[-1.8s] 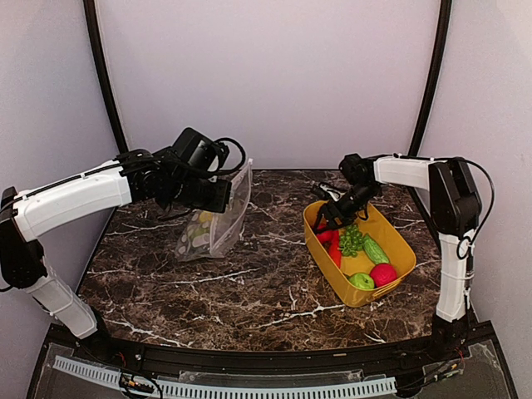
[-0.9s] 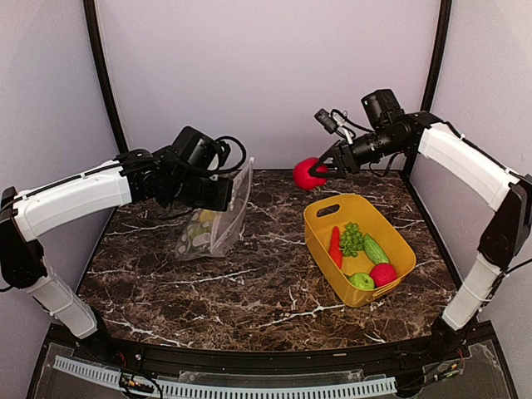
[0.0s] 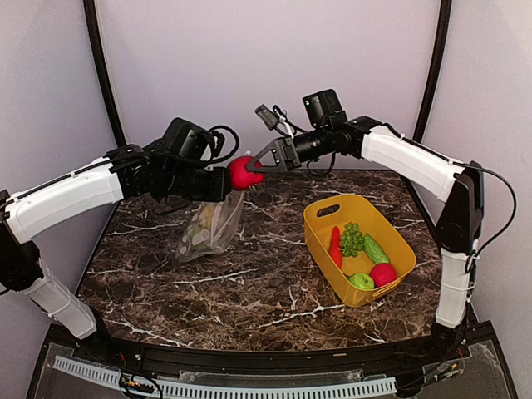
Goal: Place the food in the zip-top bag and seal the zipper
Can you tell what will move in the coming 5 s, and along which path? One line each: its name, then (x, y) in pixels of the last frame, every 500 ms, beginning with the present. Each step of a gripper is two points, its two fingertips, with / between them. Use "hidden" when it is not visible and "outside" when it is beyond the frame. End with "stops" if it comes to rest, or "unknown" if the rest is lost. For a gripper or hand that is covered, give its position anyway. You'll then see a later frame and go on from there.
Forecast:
red tomato: (244, 173) (244, 189) (241, 193) (237, 197) (240, 213) (274, 252) (294, 257) stops
robot's left gripper: (230, 189)/(230, 189) (225, 187)/(225, 187) (227, 186)/(228, 186) (223, 186)/(224, 186) (223, 187)/(223, 187) (216, 193)/(216, 193) (214, 193)/(214, 193) (219, 192)/(219, 192) (224, 195)/(224, 195) (222, 195)/(222, 195) (212, 179)/(213, 179)
robot's right gripper: (248, 169)/(249, 167) (244, 185)/(252, 182) (237, 191)/(249, 184) (231, 195)/(245, 190) (220, 198)/(239, 190) (255, 216)/(266, 193) (286, 259)/(289, 236) (257, 193)/(266, 182) (243, 196)/(250, 196) (249, 198)/(249, 198) (259, 190)/(262, 189)

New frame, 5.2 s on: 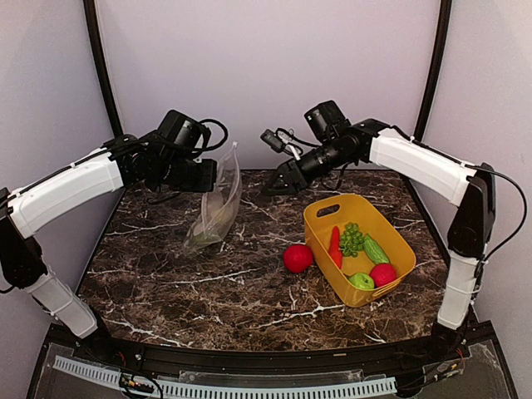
clear zip-top bag: (217, 205) (216, 205) (215, 205) (214, 207) (214, 207) (214, 208) (214, 209) (214, 212) (212, 215) (208, 218) (204, 216)
red tomato: (298, 258) (298, 258) (298, 258) (301, 259) (287, 240) (260, 202) (243, 189) (232, 186) (229, 192) (236, 200) (272, 245)
yellow lemon: (219, 216) (219, 215) (219, 214) (219, 215) (219, 216) (219, 216) (217, 217) (212, 217) (204, 216) (196, 216) (194, 216)
robot's right gripper: (263, 193)/(269, 189) (293, 241)/(293, 222) (294, 263)/(288, 241) (301, 269)/(294, 247) (297, 266)/(292, 246) (255, 203)/(252, 180) (233, 178)/(233, 164) (233, 183)/(239, 177) (222, 190)/(234, 186) (215, 183)/(237, 182) (216, 187)/(238, 183)

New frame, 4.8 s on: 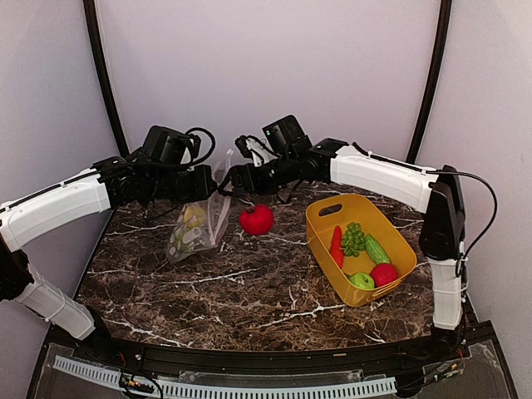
clear zip-top bag: (204, 216) (204, 216) (205, 216) (213, 212) (217, 205) (215, 204) (213, 204) (213, 205) (214, 206) (215, 208) (216, 211)
red tomato: (256, 219) (286, 265) (283, 260) (275, 269) (274, 260) (266, 252) (268, 249) (270, 248) (261, 199) (240, 189) (222, 194)
yellow lemon: (194, 216) (194, 216) (194, 215) (199, 215) (210, 214) stops
robot's left gripper: (215, 187)/(216, 187) (215, 189)/(216, 189) (220, 188)/(221, 188) (213, 187)/(214, 187) (206, 183)/(206, 183) (205, 184)/(206, 184) (202, 181)/(202, 181) (201, 185)/(201, 185) (205, 184)/(205, 184) stops
robot's right gripper: (219, 191)/(244, 190) (252, 189)/(266, 179) (230, 185)/(241, 183) (247, 197)/(247, 197) (257, 185)/(263, 185) (273, 222)/(278, 204) (266, 251)/(271, 229) (268, 256)/(271, 238) (266, 221)/(269, 202) (226, 185)/(229, 173) (220, 195)/(230, 186)

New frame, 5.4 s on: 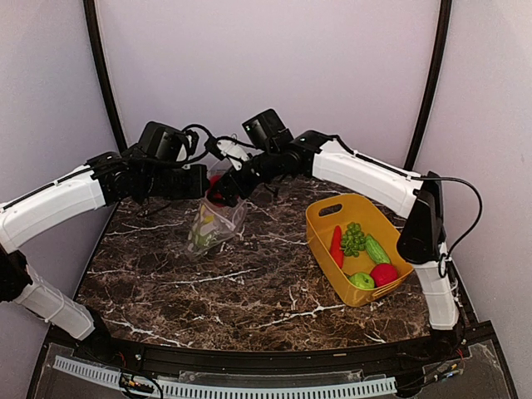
clear zip-top bag: (216, 212) (215, 210) (207, 193) (208, 192) (208, 193) (208, 194) (209, 195) (211, 196) (218, 198) (221, 201) (221, 203)
red tomato: (221, 191) (219, 193) (209, 225) (208, 231) (209, 231) (210, 232) (212, 233) stops
green grape bunch: (352, 239) (352, 239) (352, 239) (352, 239) (352, 239) (352, 239) (352, 239) (357, 235) (336, 184) (300, 151) (251, 151)
yellow lemon: (210, 215) (212, 215) (213, 210) (215, 210) (216, 210) (216, 210) (217, 210) (219, 209) stops
robot's left gripper: (208, 184)/(208, 184) (203, 183)/(203, 183) (190, 156)/(191, 156) (194, 163)/(194, 163) (195, 165)/(195, 165) (195, 169)/(195, 169) (196, 173)/(197, 173) (199, 174)/(199, 174) (211, 173)/(211, 173) (221, 172)/(222, 172) (222, 172)/(223, 172)
robot's right gripper: (210, 199)/(227, 180) (225, 178)/(241, 152) (282, 180)/(295, 161) (334, 206)/(343, 190) (350, 239)/(352, 226) (348, 248)/(350, 229) (347, 254)/(348, 236) (347, 239)/(347, 237) (332, 172)/(332, 170) (293, 127)/(292, 125) (246, 129)/(246, 128)

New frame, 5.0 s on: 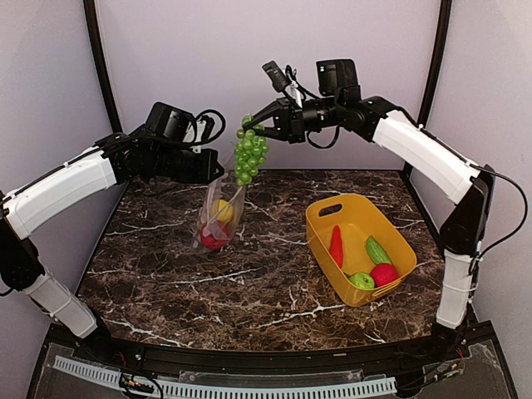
clear zip-top bag: (221, 203) (222, 205) (224, 209) (224, 208) (224, 208) (223, 207) (221, 207) (221, 208) (225, 208) (235, 212) (241, 212)
red tomato: (214, 235) (214, 236) (214, 238) (208, 241) (208, 241) (207, 241) (207, 241) (207, 241) (209, 242) (216, 244) (224, 247)
green grape bunch: (250, 151) (237, 166) (228, 195) (229, 229) (229, 229) (229, 229) (229, 229) (229, 229) (229, 230) (239, 233) (246, 234)
carrot with green leaves: (337, 252) (337, 252) (337, 252) (337, 252) (337, 252) (337, 252) (337, 252) (347, 246) (334, 191) (275, 153) (248, 147)
yellow lemon: (222, 211) (223, 212) (224, 214) (224, 212) (224, 212) (224, 212) (224, 212) (224, 212) (225, 213) (230, 214) (240, 218)
robot's left gripper: (222, 172)/(223, 172) (220, 171)/(221, 171) (219, 171)/(219, 171) (218, 173)/(218, 173) (217, 173)/(218, 173) (214, 173)/(215, 173) (210, 172)/(211, 172) (210, 173)/(210, 173) (219, 176)/(220, 176) (235, 175)/(235, 175) (234, 168)/(235, 168)
robot's right gripper: (246, 129)/(246, 128) (232, 142)/(232, 141) (225, 160)/(229, 150) (253, 143)/(258, 129) (328, 204)/(336, 193) (335, 235)/(345, 234) (331, 245)/(343, 246) (339, 233)/(348, 234) (327, 169)/(332, 169) (269, 125)/(272, 125) (243, 120)/(245, 121)

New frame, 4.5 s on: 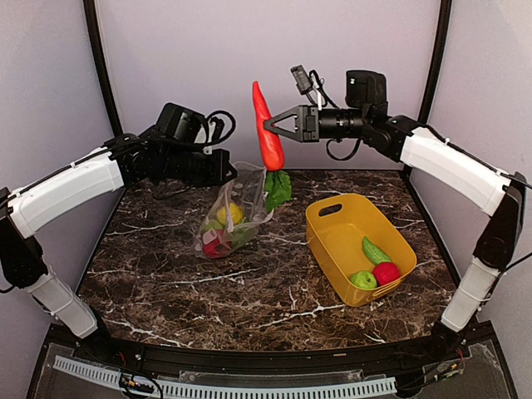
clear zip-top bag: (236, 212) (242, 212) (228, 215) (224, 216) (228, 223) stops
red tomato: (216, 244) (224, 247) (215, 252) (213, 253) (216, 258) stops
green grape bunch: (239, 234) (247, 234) (234, 237) (231, 238) (233, 243) stops
carrot with green leaves: (271, 150) (246, 147) (230, 215) (226, 230) (232, 237) stops
green apple: (363, 282) (363, 282) (363, 282) (363, 282) (363, 282) (363, 282) (363, 282) (361, 279) (346, 230) (302, 189) (254, 180)
yellow lemon: (230, 214) (241, 218) (225, 221) (221, 221) stops
robot's left gripper: (235, 174)/(235, 174) (234, 167)/(234, 167) (219, 162)/(219, 162) (218, 166)/(218, 166) (226, 182)/(226, 182) stops
robot's right gripper: (266, 125)/(268, 125) (241, 121)/(243, 122) (240, 168)/(241, 167) (295, 130)/(295, 121) (353, 176)/(362, 161) (366, 254)/(368, 235) (365, 282)/(364, 263) (362, 285)/(362, 271) (355, 243)/(356, 227) (308, 194)/(307, 175) (259, 185)/(261, 168)

